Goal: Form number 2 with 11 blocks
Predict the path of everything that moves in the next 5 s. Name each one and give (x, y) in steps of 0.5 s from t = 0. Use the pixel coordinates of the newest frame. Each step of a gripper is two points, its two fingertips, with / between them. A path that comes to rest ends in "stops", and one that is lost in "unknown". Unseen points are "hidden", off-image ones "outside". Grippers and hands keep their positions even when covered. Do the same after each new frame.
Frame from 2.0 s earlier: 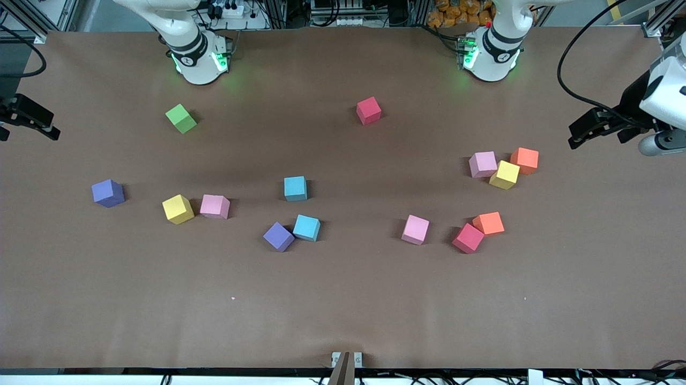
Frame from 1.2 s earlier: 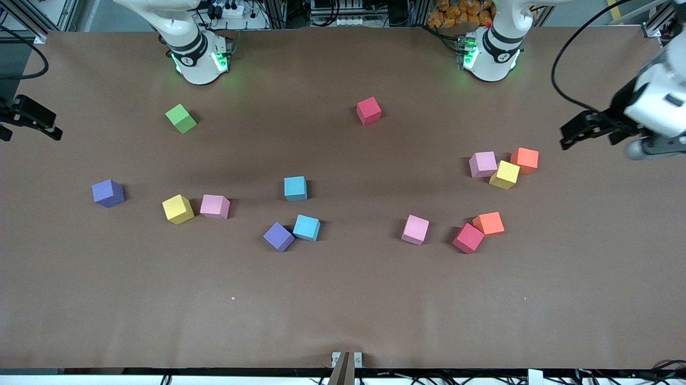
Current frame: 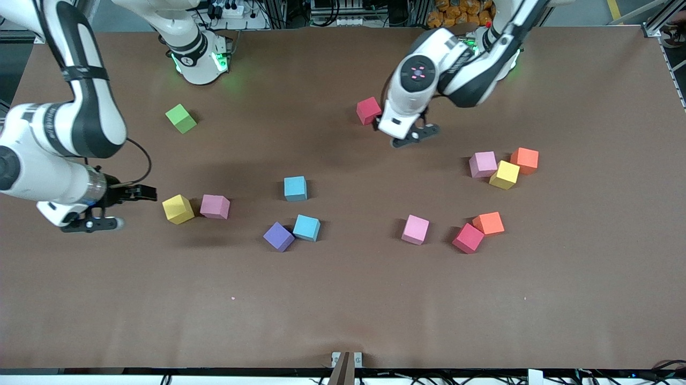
robot's left gripper: (384, 129)/(412, 120) (345, 115)/(368, 101) (352, 113)/(374, 99) (356, 114)/(378, 100) (355, 117)/(376, 103) (360, 119)/(375, 111) (354, 120)/(368, 113) (338, 118)/(353, 115) (336, 119)/(351, 117) (336, 120)/(355, 118) (332, 123)/(358, 119)
robot's right gripper: (121, 200)/(153, 198) (144, 201)/(176, 197) (156, 200)/(186, 195) (175, 206)/(203, 200) (182, 205)/(210, 201) (193, 202)/(221, 200) (198, 203)/(225, 202) (202, 205)/(229, 205) stops

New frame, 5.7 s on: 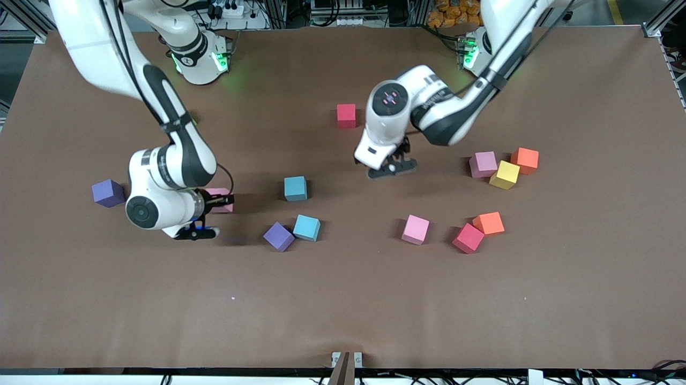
pink block: (219, 200) (250, 177) (286, 143) (315, 114) (317, 114) (320, 115) (324, 115) stops
pink block: (415, 230) (415, 230) (415, 230) (415, 230) (417, 229) (420, 229) hidden (441, 205) (428, 189) (406, 162) (396, 141)
robot's left gripper: (366, 164)/(395, 157) (383, 190)/(413, 191) (397, 206)/(426, 214) (404, 212)/(433, 221) (404, 220)/(432, 230) (404, 222)/(430, 231) (415, 229)/(432, 233) (429, 209)/(446, 215) (425, 179)/(440, 188) (405, 152)/(418, 163) (392, 133)/(403, 145)
robot's right gripper: (212, 199)/(230, 197) (238, 181)/(255, 169) (287, 151)/(294, 133) (312, 121)/(312, 105) (311, 123)/(311, 107) (318, 125)/(317, 109) (322, 126)/(321, 110) (326, 125)/(325, 110) (328, 127)/(327, 105) (325, 124)/(324, 100) (283, 145)/(292, 119)

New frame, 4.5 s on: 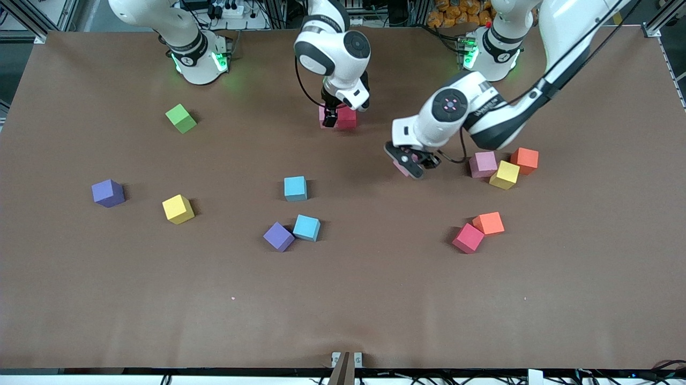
pink block: (406, 163) (396, 141) (386, 136) (382, 131) (378, 126) (375, 121) (373, 118) (371, 115) (369, 116) stops
robot's left gripper: (406, 153)/(418, 164) (392, 133)/(403, 145) (385, 124)/(394, 137) (382, 118)/(389, 131) (380, 114)/(384, 128) (378, 113)/(380, 127) (376, 110)/(377, 124) (374, 107)/(375, 120) (369, 107)/(370, 120) stops
robot's right gripper: (325, 124)/(324, 100) (285, 144)/(293, 118) (226, 185)/(247, 159) (228, 190)/(259, 178) (252, 190)/(282, 186) (266, 186)/(294, 185) (275, 186)/(302, 186) (278, 188)/(305, 188) (281, 190)/(308, 190) (281, 191)/(308, 190) (287, 193)/(304, 192)

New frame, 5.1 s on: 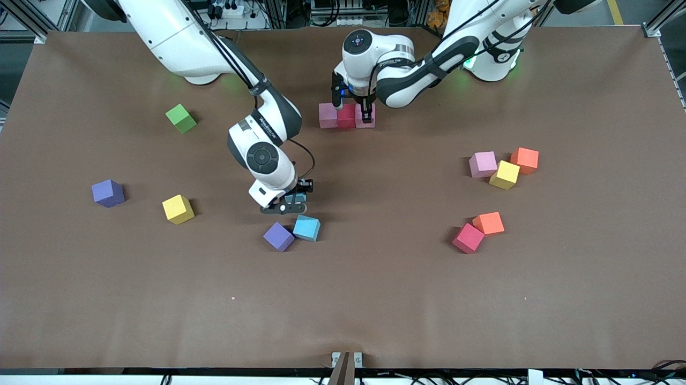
light blue block: (295, 189) (285, 192) (278, 193) (281, 191) (304, 181) (327, 160) hidden hidden hidden hidden hidden
robot's left gripper: (367, 107)/(368, 121) (367, 105)/(368, 123) (361, 99)/(366, 122) (353, 83)/(363, 105) (376, 107)/(398, 127) (417, 162)/(448, 175) (450, 186)/(481, 201) (458, 207)/(488, 222) (464, 221)/(492, 238) (460, 226)/(487, 242) (458, 227)/(484, 244)
robot's right gripper: (286, 193)/(303, 192) (264, 198)/(282, 200) (269, 195)/(287, 196) (272, 192)/(290, 194) (296, 176)/(313, 178) (320, 157)/(337, 158) (347, 142)/(364, 143) (357, 139)/(374, 140) stops

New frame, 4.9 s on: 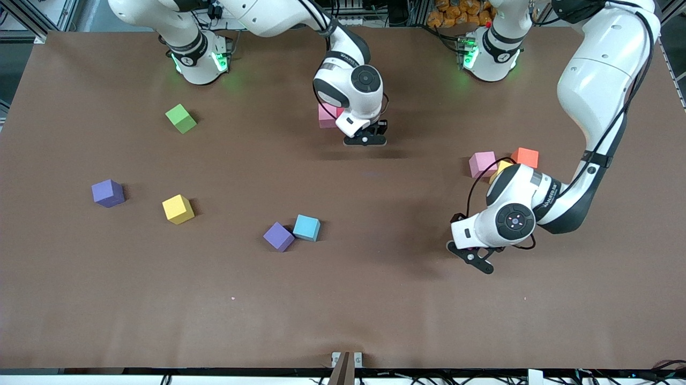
robot's left gripper: (459, 227)/(486, 243) (460, 231)/(486, 246) (460, 232)/(481, 245) (458, 235)/(475, 244) (448, 234)/(466, 241) (413, 213)/(432, 213) (382, 186)/(400, 184) (369, 174)/(387, 170) (368, 164)/(386, 160) (364, 157)/(382, 155) (357, 151)/(375, 150)
robot's right gripper: (356, 137)/(372, 136) (357, 136)/(373, 136) (354, 133)/(377, 133) (352, 137)/(379, 138) (324, 164)/(352, 170) (290, 200)/(319, 206) (286, 213)/(315, 218) (290, 221)/(318, 225) (294, 226)/(322, 231) stops

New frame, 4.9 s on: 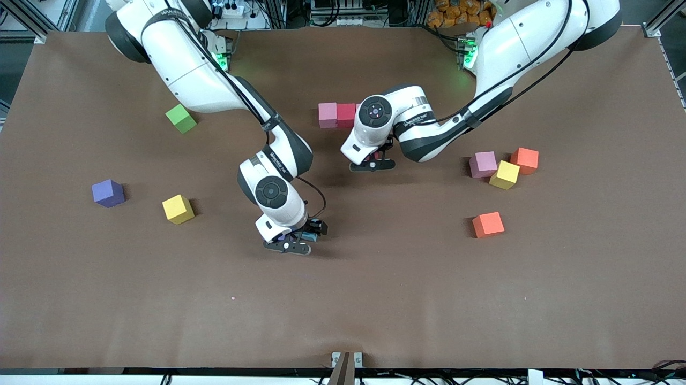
light blue block: (307, 228) (307, 228) (307, 228) (307, 228) (303, 229) (277, 225) (288, 202) (301, 178) (317, 158) (333, 144) (336, 139)
robot's left gripper: (358, 151)/(376, 150) (358, 148)/(375, 147) (359, 148)/(376, 147) (358, 148)/(374, 146) (357, 146)/(373, 145) (354, 148)/(377, 145) (342, 138)/(370, 134) (381, 149)/(412, 141) (439, 181)/(470, 171) (455, 201)/(484, 190) (466, 212)/(496, 203)
robot's right gripper: (291, 230)/(318, 234) (291, 228)/(318, 232) (291, 224)/(317, 230) (291, 224)/(318, 229) (295, 227)/(313, 230) (269, 224)/(288, 224) (263, 205)/(282, 202) (279, 183)/(297, 176) (307, 155)/(321, 143) (319, 154)/(324, 138) (332, 145)/(332, 129)

